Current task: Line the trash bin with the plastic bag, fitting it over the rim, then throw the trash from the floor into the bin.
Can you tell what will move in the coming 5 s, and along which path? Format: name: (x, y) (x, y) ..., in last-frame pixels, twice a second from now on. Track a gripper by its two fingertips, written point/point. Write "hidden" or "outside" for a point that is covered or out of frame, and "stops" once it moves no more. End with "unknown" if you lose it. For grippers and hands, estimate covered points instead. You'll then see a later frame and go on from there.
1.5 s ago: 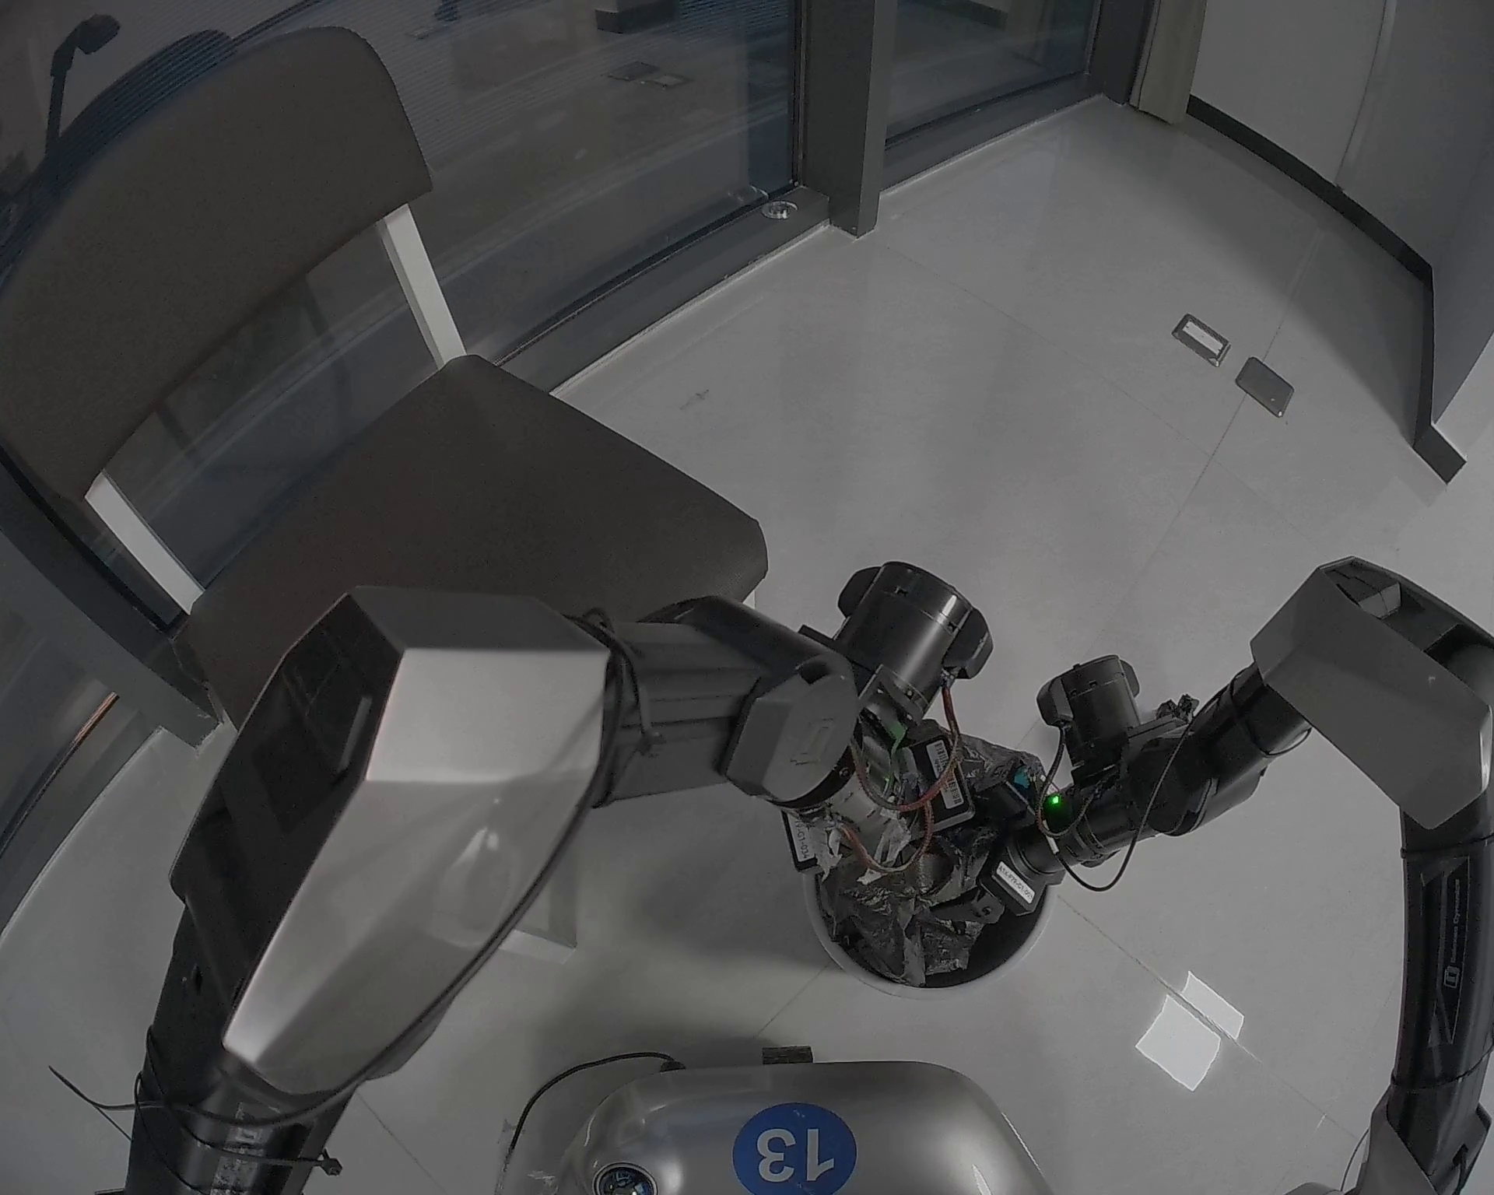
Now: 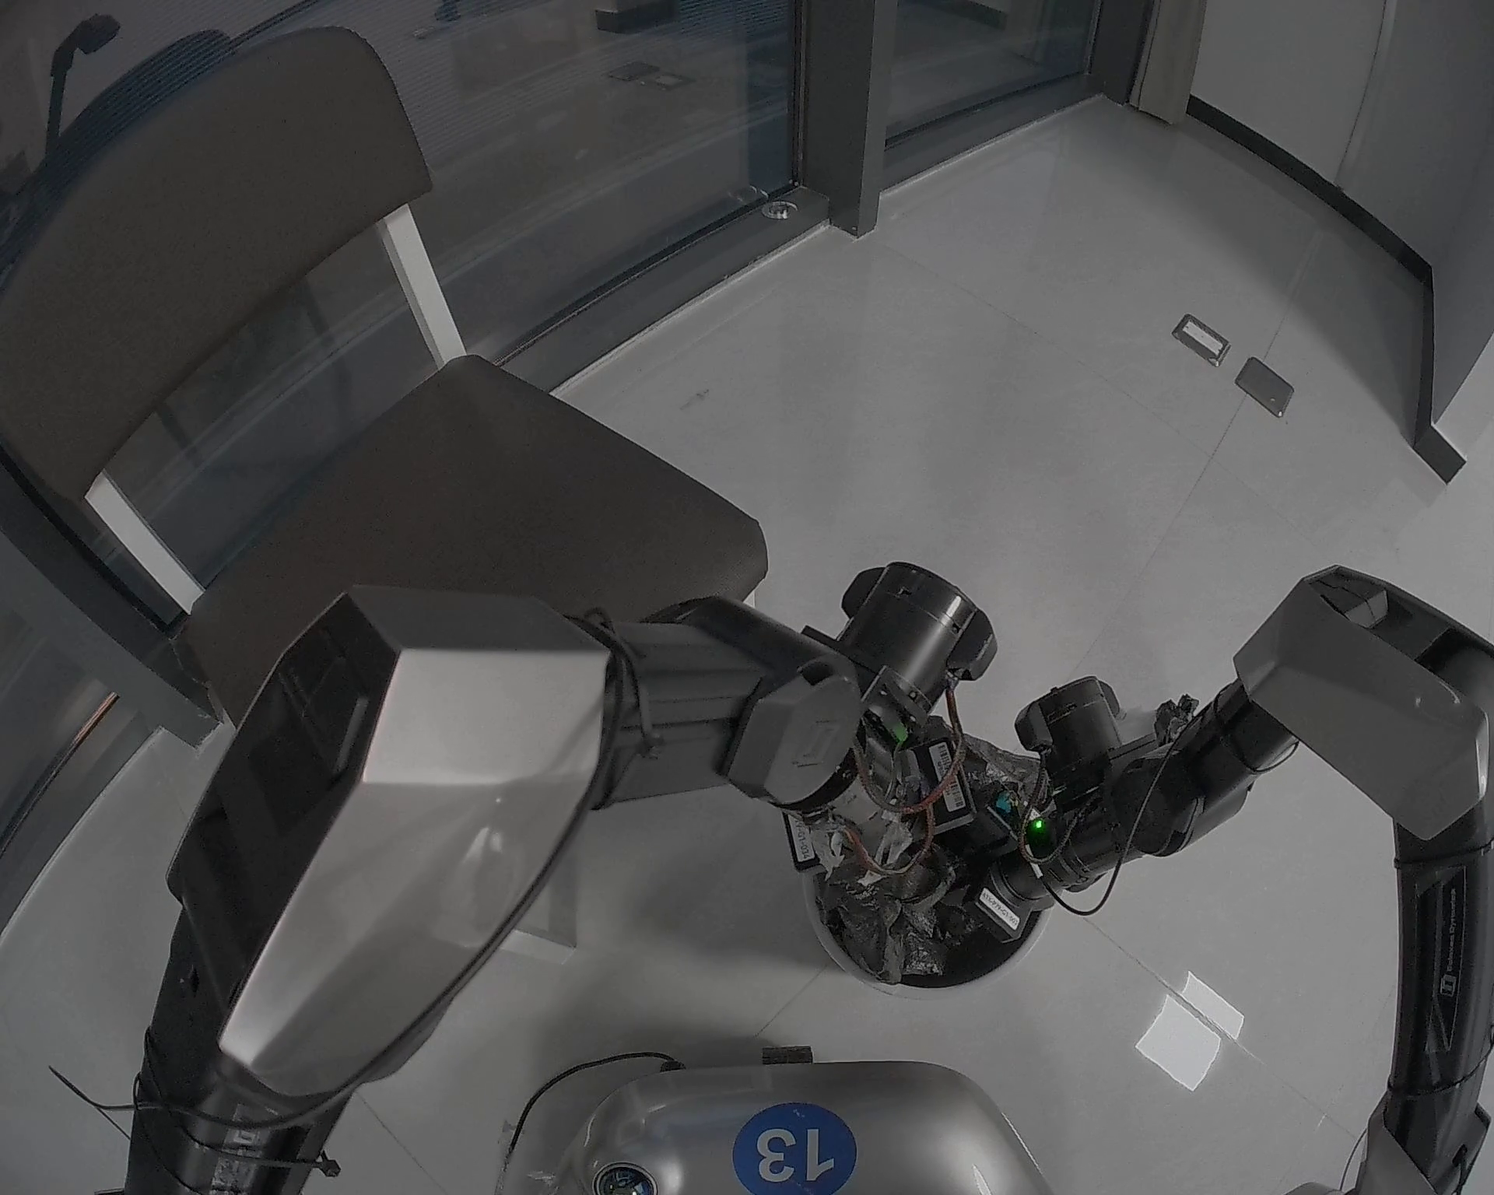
robot's left gripper: (913, 837)/(918, 835) (873, 841)/(878, 840) (837, 841)/(882, 826) (790, 855)/(917, 813) (799, 854)/(928, 812) (803, 842)/(933, 797) (808, 833)/(941, 788) (817, 838)/(950, 792) (821, 842)/(954, 797) (819, 836)/(953, 791) (826, 827)/(956, 782)
robot's right gripper: (944, 902)/(946, 898) (924, 911)/(926, 907) (922, 912)/(924, 908) (964, 887)/(966, 884) (973, 883)/(975, 879) (928, 976)/(930, 972) (908, 1016)/(910, 1011) (871, 1047)/(911, 952) (866, 1012)/(918, 927) (847, 992)/(898, 912) (826, 1007)/(874, 929)

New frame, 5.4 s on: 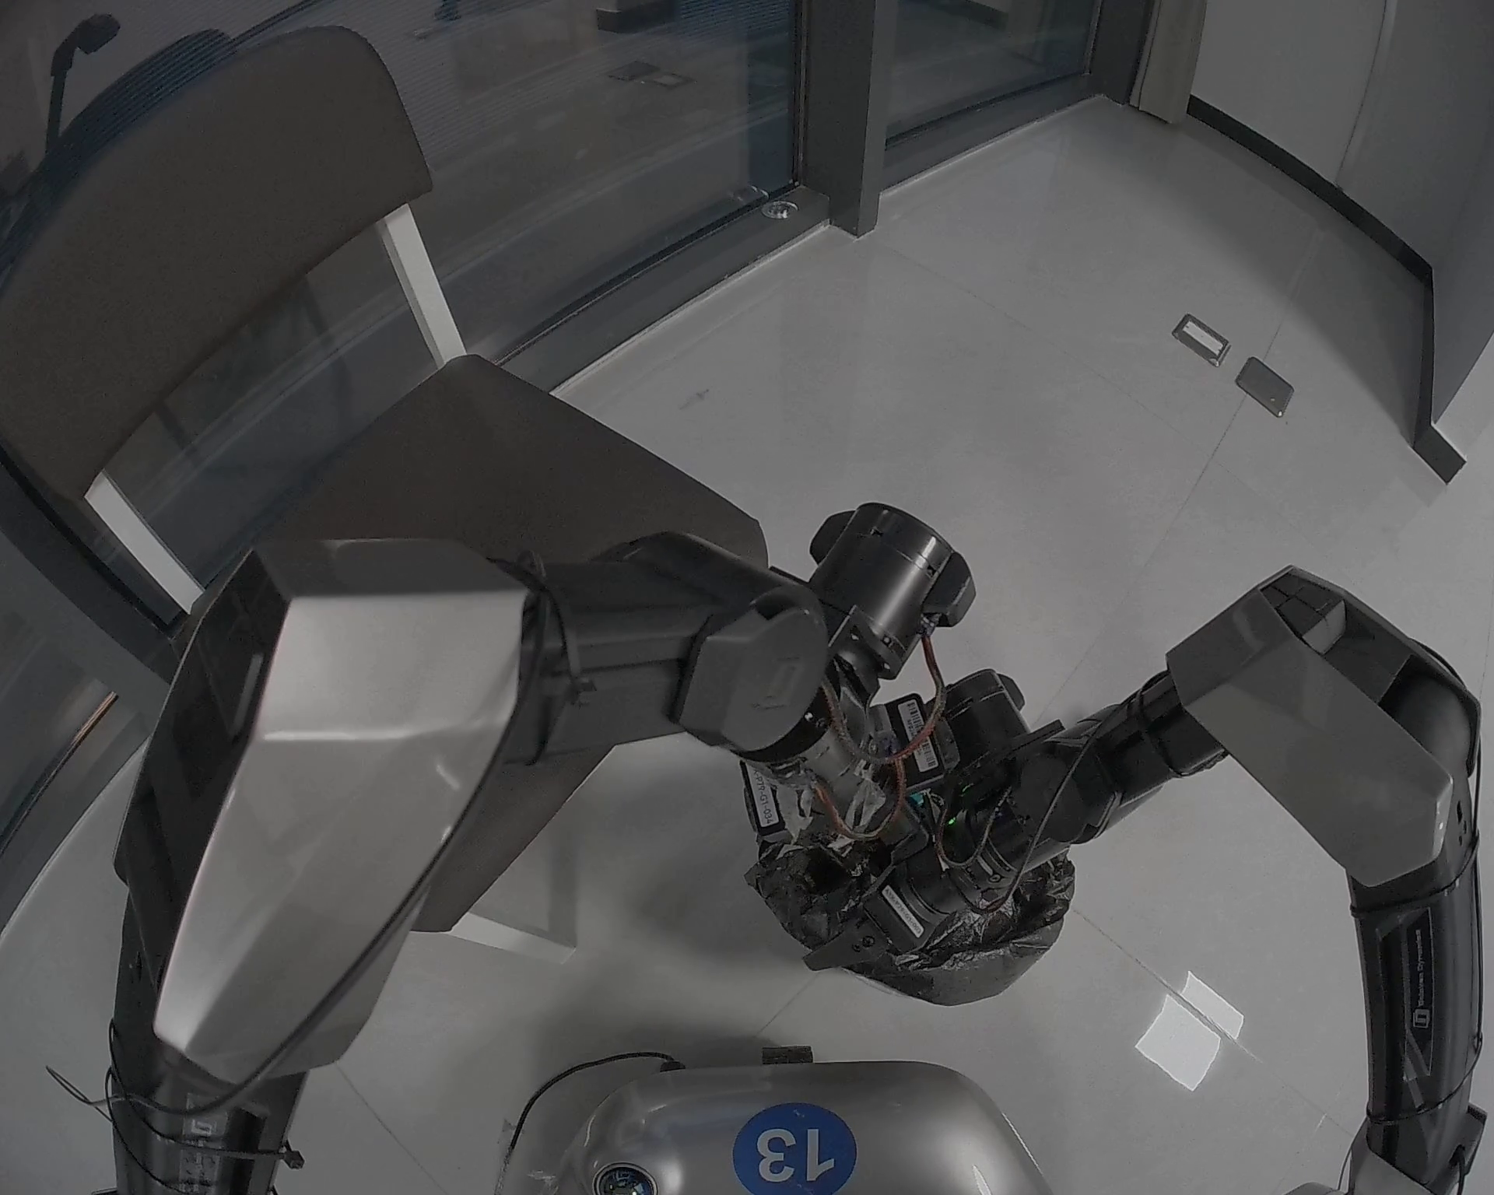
black plastic bin liner: (913, 871) (913, 871) (913, 871) (913, 871) (913, 871) (913, 871) (910, 838) (907, 808) (903, 786) (901, 773) (900, 773)
round trash bin: (924, 873) (924, 873) (924, 873) (924, 873) (924, 873) (924, 873) (919, 844) (914, 817) (909, 797) (905, 784) (904, 784)
crumpled black and white trash: hidden (1153, 740) (1153, 740) (1153, 740) (1153, 740) (1153, 740) (1149, 717) (1145, 695) (1142, 678) stops
robot's left gripper: (846, 820)/(975, 774) (837, 826)/(967, 783) (708, 695)/(839, 631) (685, 737)/(831, 699) (799, 835)/(934, 838) (852, 877)/(981, 871) (858, 858)/(1009, 849) (850, 829)/(1009, 817) (780, 730)/(946, 700) (696, 630)/(865, 578) (667, 606)/(835, 548)
robot's right gripper: (795, 980)/(850, 915) (824, 1009)/(879, 932) (1015, 1040)/(1065, 960) (1035, 992)/(1089, 910) (1122, 914)/(1184, 835) (1163, 888)/(1228, 811) (1144, 887)/(1216, 828) (1065, 861)/(1138, 798) (915, 823)/(988, 765) (835, 855)/(905, 804) (783, 888)/(853, 843)

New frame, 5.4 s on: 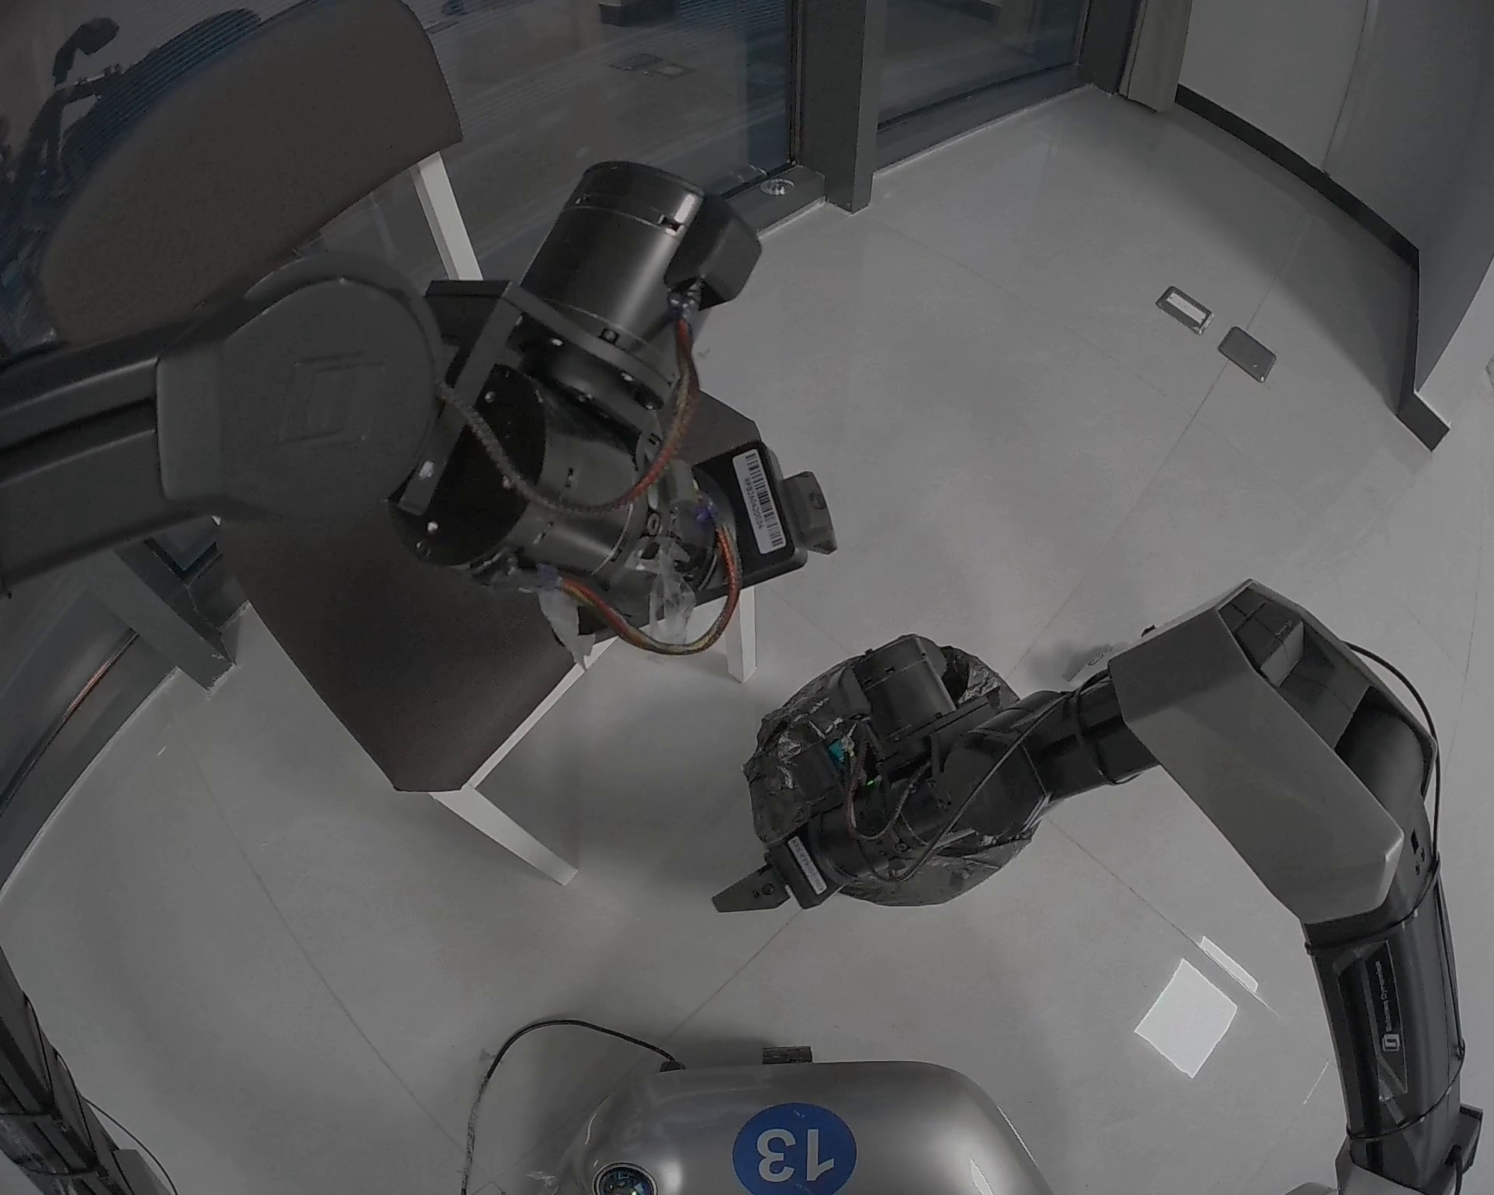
black plastic bin liner: (899, 773) (900, 775) (901, 777) (901, 777) (901, 779) (912, 774) (917, 774) (909, 776) (853, 783) (811, 787) (796, 788)
round trash bin: (903, 784) (903, 785) (903, 787) (903, 787) (903, 787) (915, 783) (919, 783) (911, 786) (857, 791) (815, 794) (801, 795)
crumpled black and white trash: (1139, 668) (1139, 668) (1139, 668) (1139, 668) (1139, 668) (1139, 668) (1139, 668) (1135, 669) (1100, 673) (1072, 675) (1061, 676)
robot's left gripper: (663, 607)/(832, 546) (647, 618)/(818, 558) (650, 629)/(821, 571) (651, 640)/(822, 586) (653, 640)/(827, 587) (652, 648)/(828, 596) (659, 684)/(834, 640) (790, 776)/(966, 761) (808, 788)/(981, 779) (740, 750)/(917, 736) (723, 739)/(898, 721)
robot's right gripper: (721, 904)/(797, 854) (780, 889)/(853, 840) (921, 821)/(990, 784) (877, 779)/(948, 734) (895, 804)/(961, 763) (944, 764)/(1010, 729) (941, 720)/(1013, 691) (1157, 730)/(1221, 703) (1193, 731)/(1256, 705) (1179, 727)/(1243, 697) (1166, 717)/(1228, 682)

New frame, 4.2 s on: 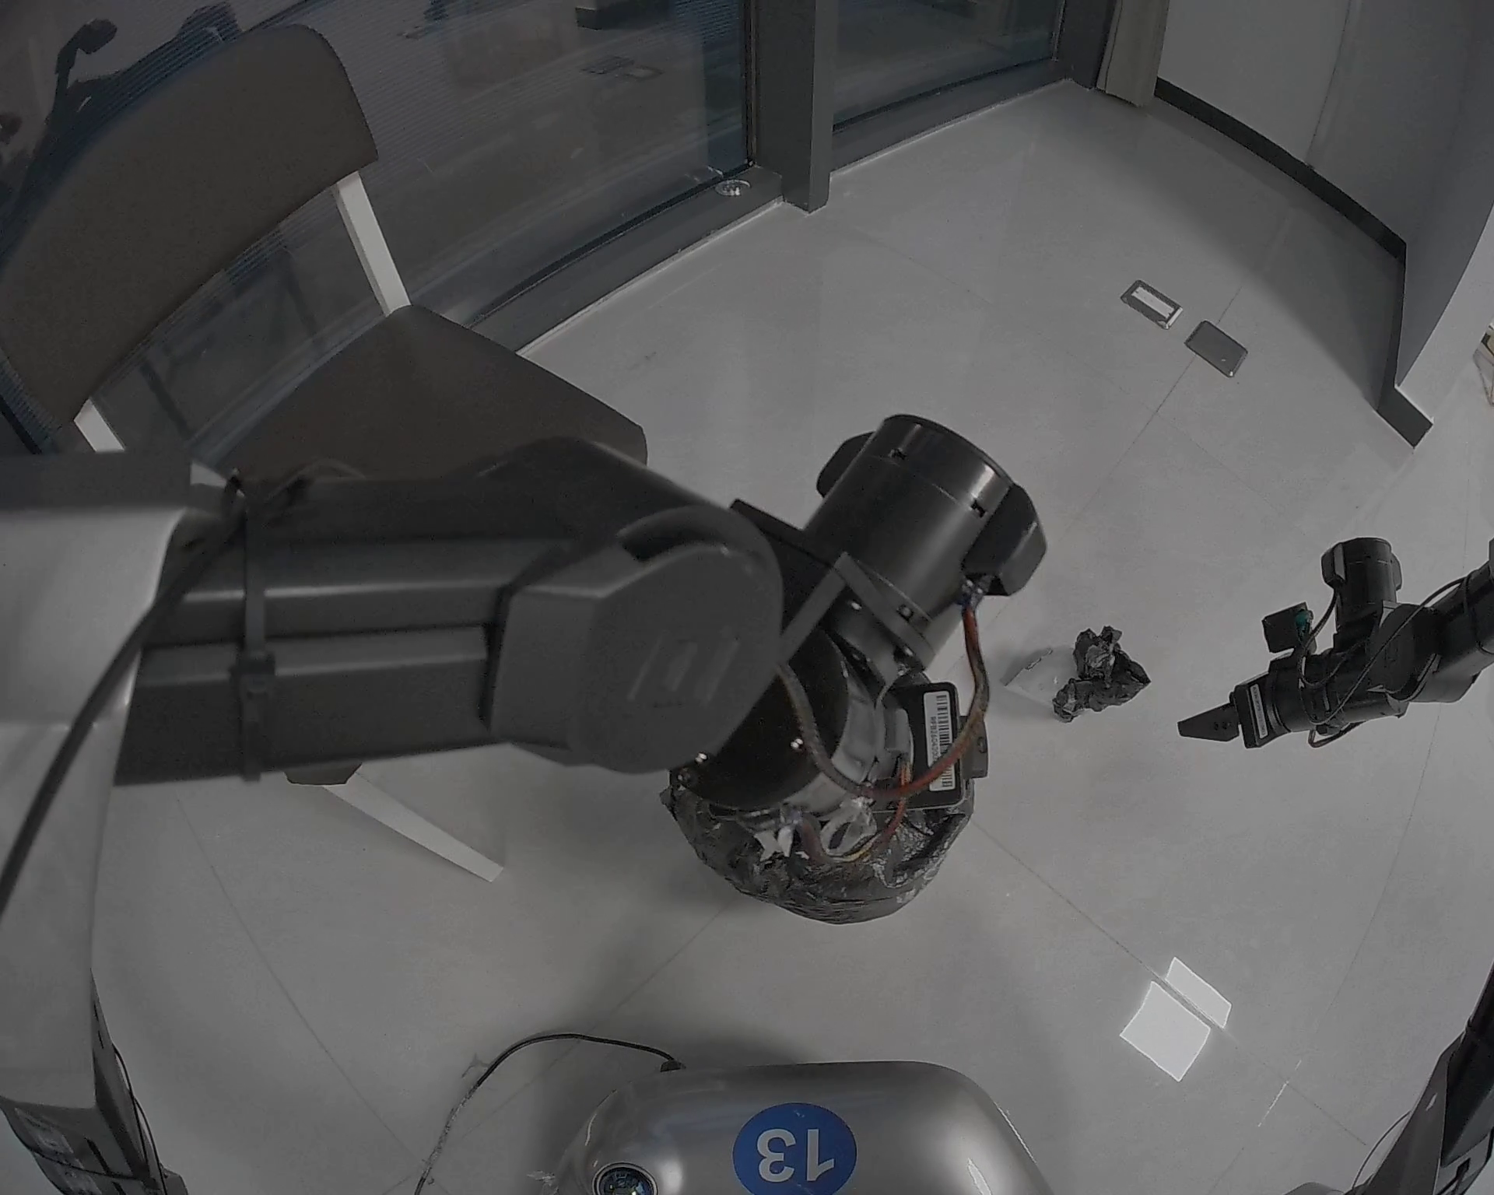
black plastic bin liner: (819, 787) (805, 787) (791, 788) (783, 805) (787, 863) (789, 878) stops
round trash bin: (824, 794) (810, 794) (795, 795) (788, 811) (792, 867) (794, 882) stops
crumpled black and white trash: (1079, 675) (1068, 675) (1057, 676) (1052, 688) (1060, 734) (1062, 747) (1058, 748) (1056, 738) (1078, 667) (1038, 583) (906, 684)
robot's left gripper: (786, 775)/(960, 763) (733, 742)/(910, 725) (710, 736)/(884, 717) (675, 777)/(847, 739) (656, 773)/(829, 736) (653, 767)/(827, 734) (645, 767)/(819, 736) (648, 769)/(823, 738) (642, 761)/(820, 727) (609, 760)/(789, 726) (593, 759)/(775, 724)
robot's right gripper: (1186, 729)/(1250, 702) (1175, 723)/(1239, 691) (1153, 696)/(1215, 660) (1105, 723)/(1165, 684) (1103, 727)/(1162, 690) (1086, 760)/(1144, 725) (1067, 797)/(1121, 764) (1091, 767)/(1094, 766) (1121, 671)/(1123, 669) (1071, 582)/(1074, 578) (936, 695)/(939, 690)

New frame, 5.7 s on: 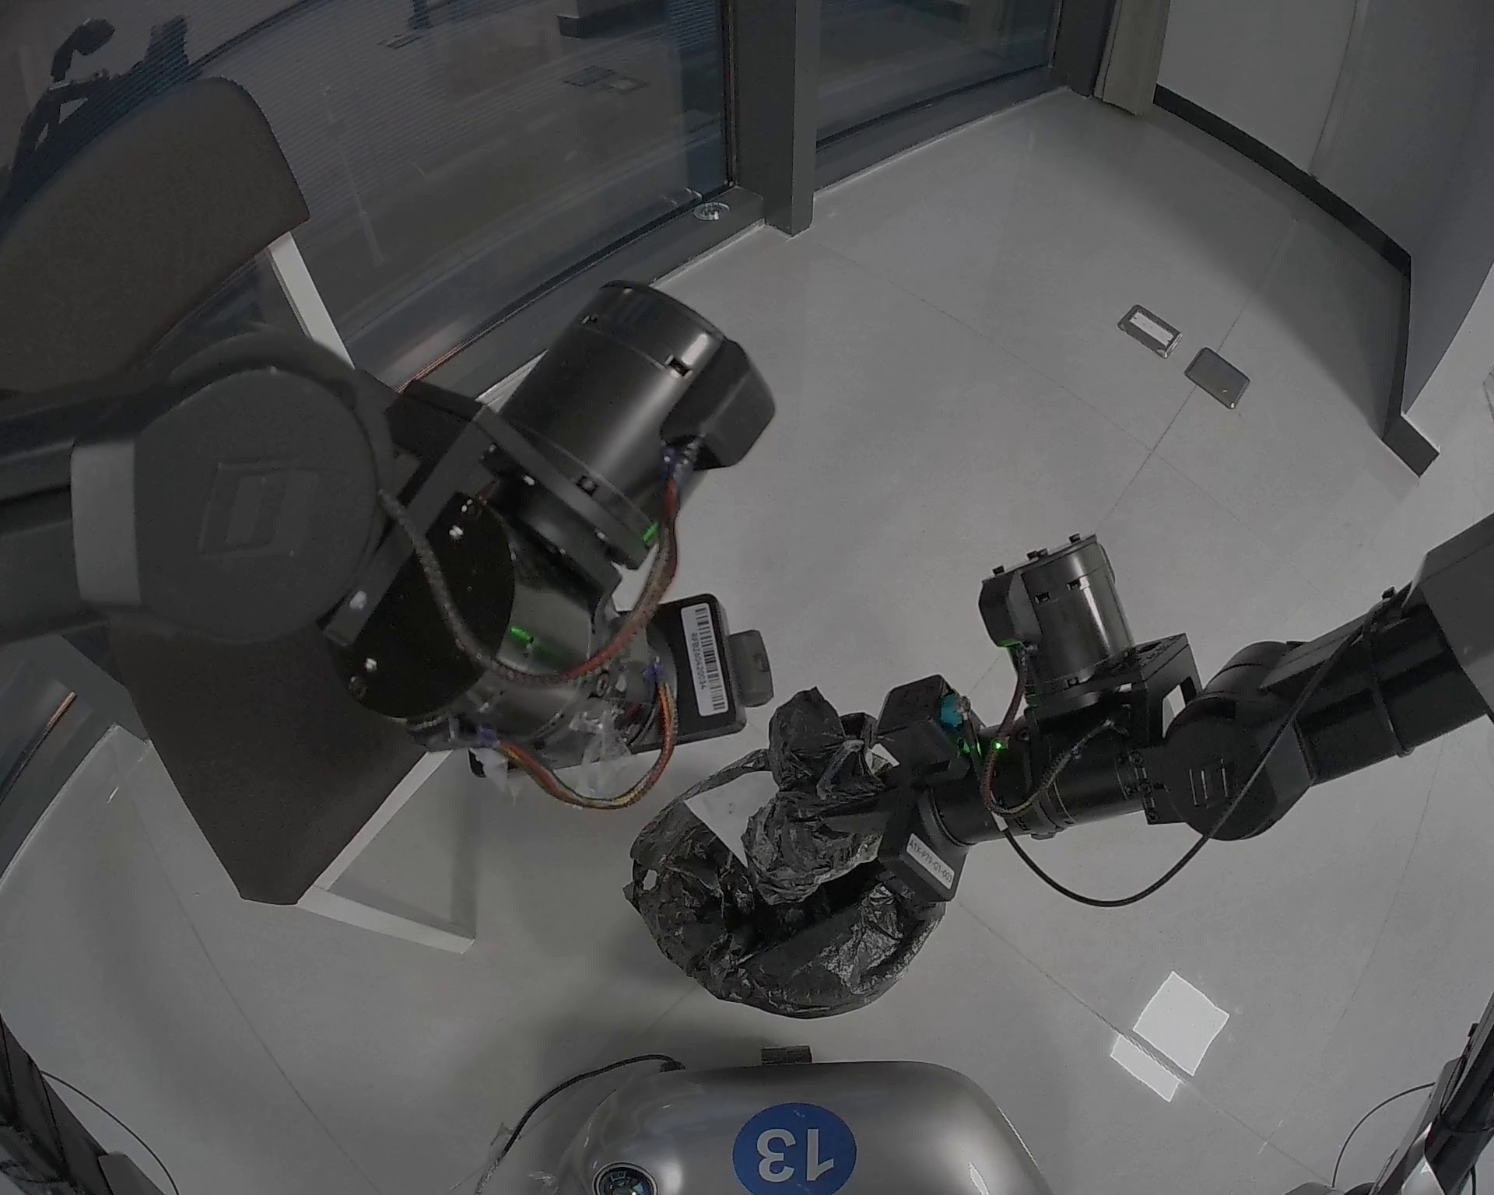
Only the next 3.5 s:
crumpled black and white trash: (794, 798) (799, 885) stops
robot's left gripper: (575, 737)/(758, 700) (553, 721)/(736, 680) (510, 746)/(694, 739) (330, 621)/(491, 626) (48, 481)/(178, 445) outside outside outside/(55, 974)
robot's right gripper: (826, 821)/(829, 815) (793, 901)/(846, 775) (879, 840)/(947, 734) (1164, 694)/(1254, 618) (1467, 678)/outside outside (1492, 915)/outside (1471, 940)/outside

